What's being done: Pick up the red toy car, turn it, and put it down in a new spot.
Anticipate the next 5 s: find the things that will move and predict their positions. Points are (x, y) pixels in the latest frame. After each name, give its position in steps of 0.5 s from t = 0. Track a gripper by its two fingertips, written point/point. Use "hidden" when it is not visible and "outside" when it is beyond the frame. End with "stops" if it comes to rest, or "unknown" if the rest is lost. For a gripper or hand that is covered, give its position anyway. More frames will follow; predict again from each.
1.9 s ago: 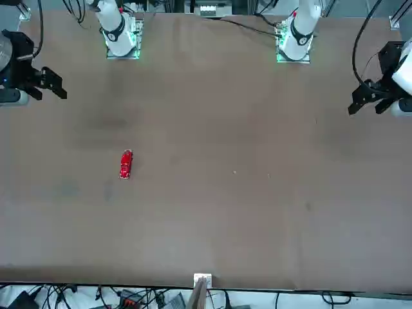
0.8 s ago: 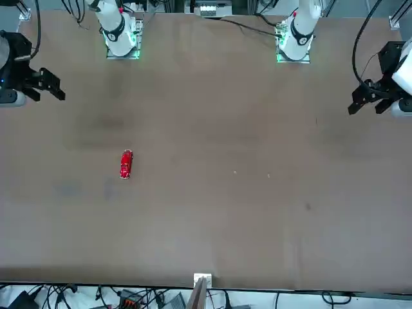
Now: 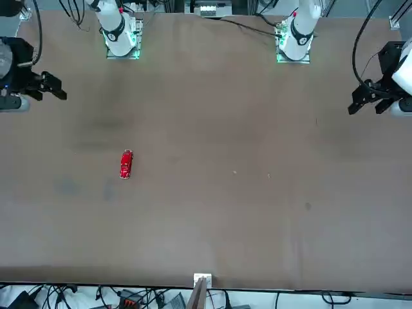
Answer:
red toy car: (126, 164) (126, 164) (126, 164) (126, 164) (126, 164) (126, 164) (126, 164) (126, 164) (122, 164) (90, 152) (65, 155)
left gripper: (65, 99)/(41, 100) (86, 118)/(64, 118) (107, 139)/(87, 138) (127, 161)/(110, 159) (132, 165)/(117, 163) (133, 164)/(118, 163) (133, 165)/(119, 163) (132, 165)/(120, 164) (128, 164)/(117, 162) (96, 154)/(84, 151) (68, 161)/(58, 154)

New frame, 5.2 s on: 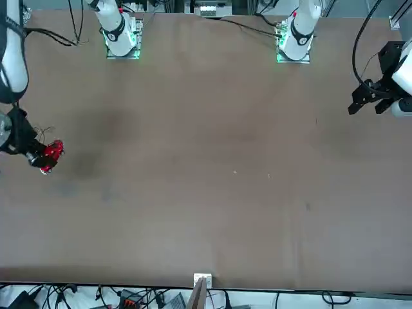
red toy car: (52, 157) (34, 169) (17, 181) (8, 187) (9, 187) (11, 190) (12, 191) stops
left gripper: (55, 164)/(45, 156) (35, 177)/(30, 165) (16, 189)/(15, 175) (6, 195)/(8, 180) (6, 196)/(9, 181) (7, 198)/(11, 183) (7, 200)/(12, 184) (8, 200)/(13, 184) (8, 200)/(14, 184) (6, 201)/(14, 181) (5, 191)/(8, 168)

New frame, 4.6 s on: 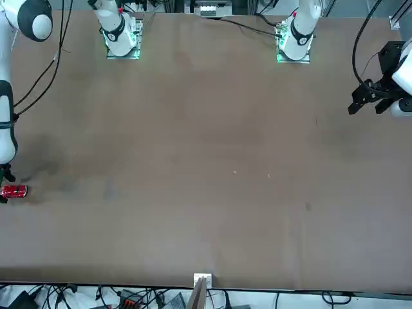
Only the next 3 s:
left gripper: (6, 202)/(14, 180) (5, 187)/(7, 164) (3, 165)/(2, 148) (6, 143)/(0, 134) (25, 123)/(7, 119) (50, 103)/(23, 102) (63, 95)/(37, 96)

